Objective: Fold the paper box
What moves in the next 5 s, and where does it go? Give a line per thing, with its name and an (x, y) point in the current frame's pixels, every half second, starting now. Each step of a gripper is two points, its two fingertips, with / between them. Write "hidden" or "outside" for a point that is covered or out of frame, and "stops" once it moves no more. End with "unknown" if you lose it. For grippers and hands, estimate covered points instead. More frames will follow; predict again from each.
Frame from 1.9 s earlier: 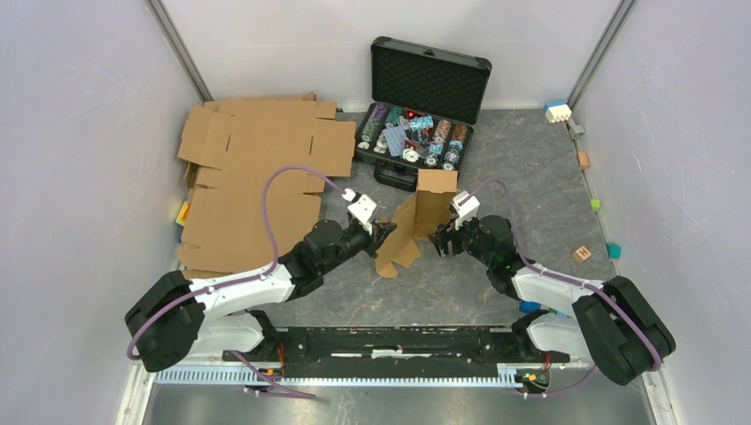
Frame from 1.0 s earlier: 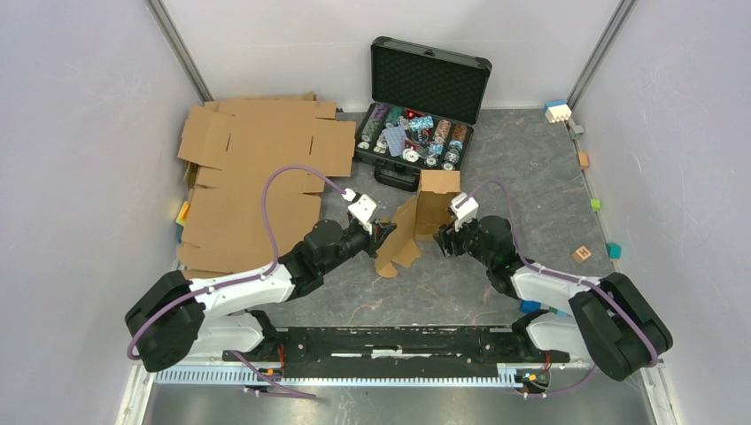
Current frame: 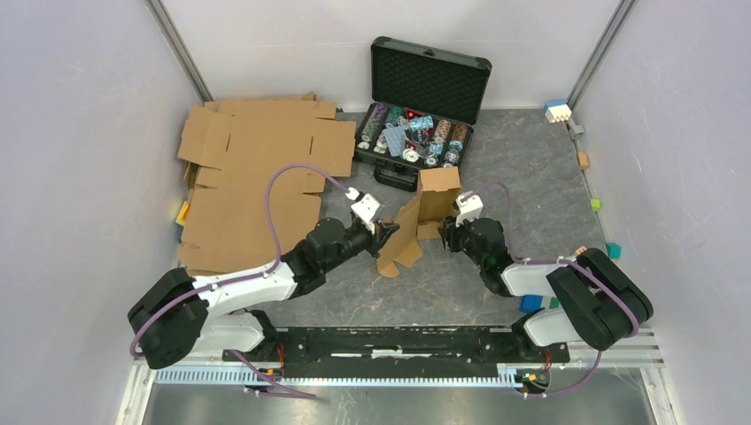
brown cardboard box: (420, 217) (419, 217) (418, 216) (417, 216) (415, 214) (414, 214) (417, 215) (419, 218) (417, 215) (397, 210) (370, 213)
robot's left gripper: (399, 225)/(399, 225) (401, 226)/(401, 226) (401, 226)/(401, 226) (401, 226)/(401, 226) (401, 227)/(401, 227) (401, 227)/(401, 227) (401, 227)/(401, 227) (397, 231)/(400, 233) (391, 228)/(391, 228) (369, 210)/(369, 210) (350, 210)/(352, 211)
robot's right gripper: (438, 227)/(449, 223) (438, 228)/(448, 225) (435, 222)/(449, 219) (429, 219)/(443, 218) (426, 215)/(440, 213) (430, 218)/(448, 215) (440, 215)/(465, 209) (442, 200)/(464, 192) (432, 217)/(457, 199) (452, 211)/(482, 198) (448, 220)/(478, 209)

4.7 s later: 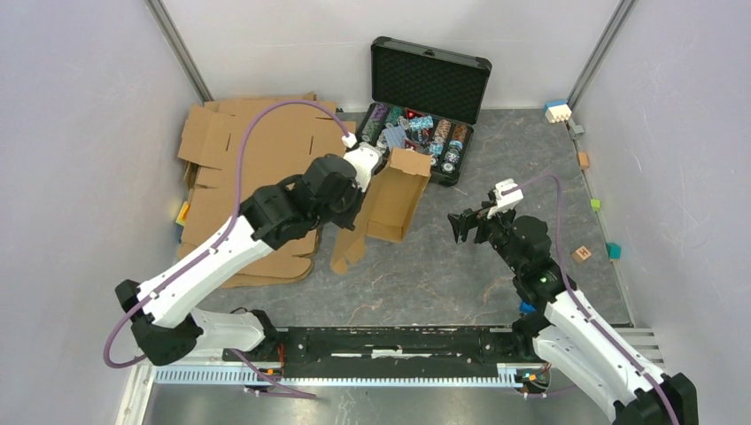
brown cardboard box: (384, 207) (357, 218) (331, 230) (328, 230) (327, 227) (355, 220) (387, 229) (395, 233) (395, 234) (395, 234) (399, 243)
robot's left gripper: (359, 207)/(359, 207) (347, 212)/(358, 221) (305, 224)/(335, 233) (315, 243)/(343, 241) (353, 227)/(362, 224) (380, 228)/(380, 228) (386, 278)/(394, 285) (370, 256)/(388, 272) (343, 261)/(366, 269) (353, 264)/(364, 266) (354, 265)/(355, 265)
robot's right gripper: (450, 214)/(480, 202) (446, 221)/(476, 210) (428, 237)/(451, 225) (400, 230)/(419, 215) (417, 229)/(440, 214) (424, 232)/(449, 216) (444, 230)/(473, 217) (447, 247)/(474, 236) (436, 261)/(460, 249) (437, 256)/(461, 243) (432, 262)/(454, 248)

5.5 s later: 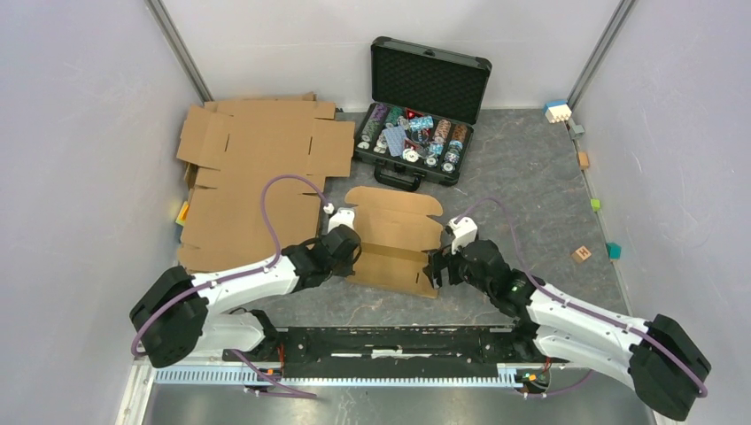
robot's right gripper: (424, 267)/(451, 254) (441, 264)/(470, 251) (436, 251)/(462, 240) (422, 252)/(445, 239) (414, 260)/(436, 244) (421, 272)/(446, 254) (427, 296)/(450, 278) (425, 285)/(449, 269) (419, 282)/(443, 267) (418, 273)/(444, 257) (428, 265)/(456, 249)

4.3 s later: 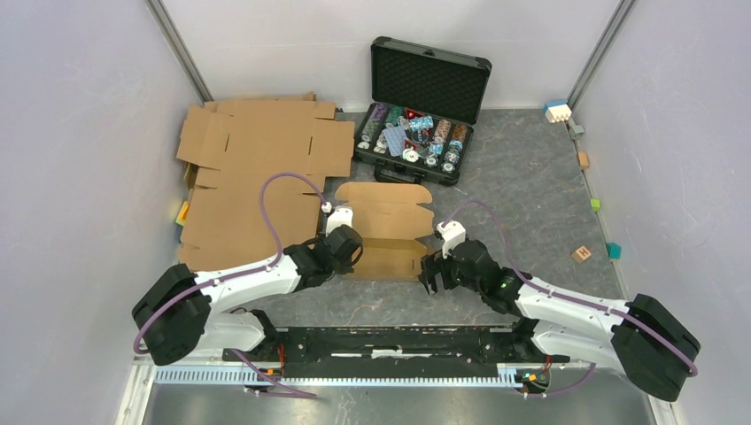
robot's right gripper: (420, 276)/(445, 261) (423, 269)/(450, 252) (427, 265)/(456, 249) (429, 267)/(458, 252) (428, 274)/(454, 256) (427, 291)/(449, 270) (419, 279)/(444, 260) (413, 276)/(436, 254) (411, 278)/(427, 253) (408, 280)/(423, 261) (407, 272)/(416, 261)

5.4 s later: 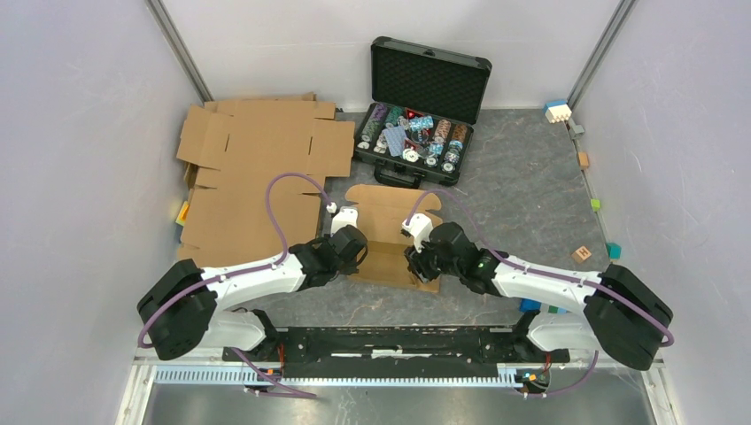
robot's right gripper: (409, 267)/(417, 257) (405, 269)/(416, 255) (407, 259)/(426, 238) (428, 280)/(451, 268) (423, 274)/(442, 275) (415, 268)/(429, 271) (423, 266)/(445, 268) (422, 264)/(442, 266) (419, 263)/(439, 266) (421, 260)/(441, 264) (415, 264)/(432, 265)

